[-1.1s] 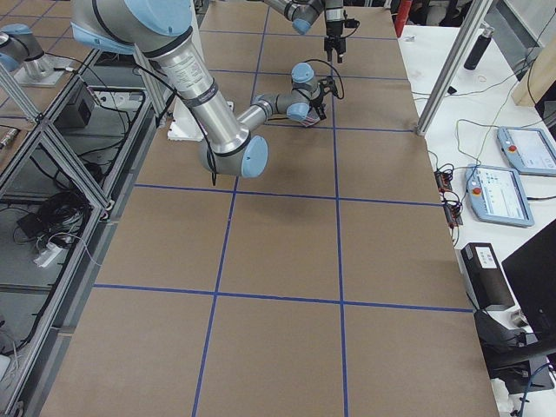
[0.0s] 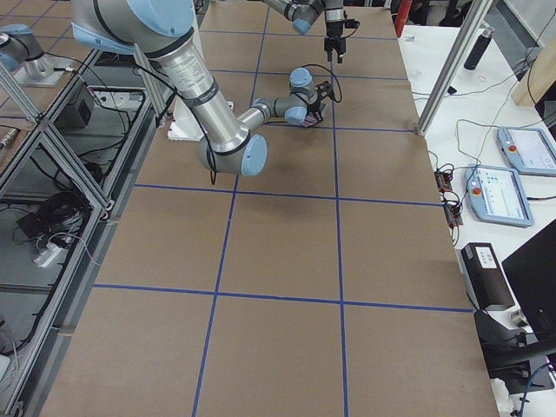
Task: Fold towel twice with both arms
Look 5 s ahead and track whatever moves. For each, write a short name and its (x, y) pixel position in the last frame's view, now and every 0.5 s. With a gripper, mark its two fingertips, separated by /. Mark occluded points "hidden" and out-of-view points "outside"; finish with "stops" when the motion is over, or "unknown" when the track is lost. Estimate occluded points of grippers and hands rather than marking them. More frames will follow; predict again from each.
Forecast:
robot's left gripper: (329, 60)/(338, 62) (329, 61)/(338, 63) (329, 61)/(338, 63) (328, 61)/(338, 63) (329, 61)/(338, 63) (329, 62)/(338, 64) (332, 57)/(341, 59) (345, 38)/(351, 41) (337, 13)/(336, 19) outside/(320, 5) outside
robot's right gripper: (317, 114)/(320, 120) (319, 117)/(319, 117) (321, 114)/(321, 114) (320, 114)/(320, 114) (316, 117)/(316, 118) (314, 112)/(317, 119) (326, 102)/(331, 119) (348, 137)/(355, 154) (354, 190)/(365, 211) (343, 235)/(353, 262) (331, 260)/(339, 288)

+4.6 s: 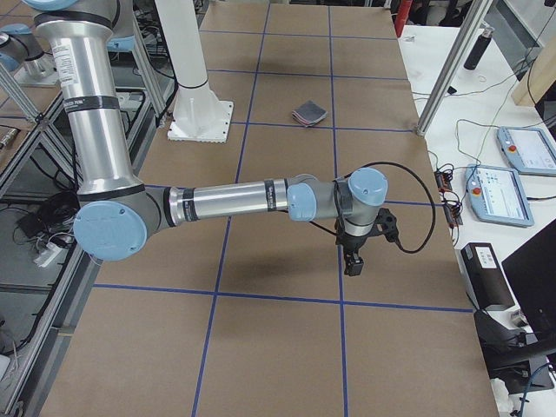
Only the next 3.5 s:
robot's left gripper: outside/(316, 3) outside outside outside stops
robot's right gripper: (339, 245)/(348, 272) (330, 263)/(338, 292) (330, 259)/(335, 290) (322, 248)/(323, 279) (321, 248)/(322, 279) (320, 248)/(321, 279) (315, 258)/(318, 289) (315, 258)/(318, 290)

